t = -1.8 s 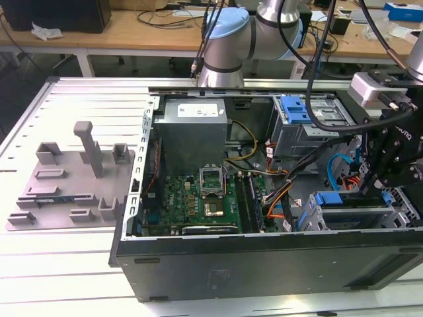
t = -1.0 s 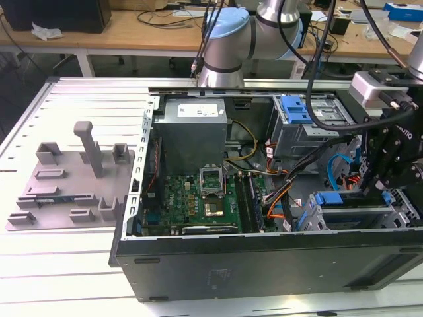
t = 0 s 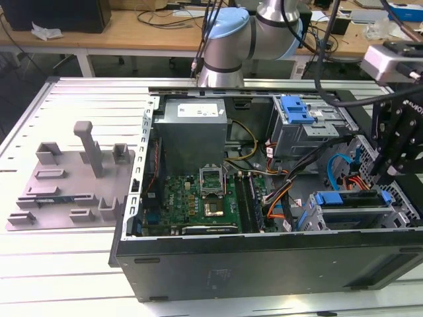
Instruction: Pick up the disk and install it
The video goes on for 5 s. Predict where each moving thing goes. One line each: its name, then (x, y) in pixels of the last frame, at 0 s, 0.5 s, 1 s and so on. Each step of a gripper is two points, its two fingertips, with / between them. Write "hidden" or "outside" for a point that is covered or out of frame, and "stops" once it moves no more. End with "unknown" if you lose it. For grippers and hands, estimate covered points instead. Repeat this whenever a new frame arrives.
gripper: (379, 168)/(384, 174) (381, 162)/(387, 169) (383, 158)/(389, 165) (383, 158)/(389, 165) (383, 158)/(389, 165) (383, 158)/(389, 165) (380, 153)/(385, 159) (379, 152)/(385, 158) (376, 149)/(387, 160) (376, 147)/(387, 158) (372, 146)/(384, 156)

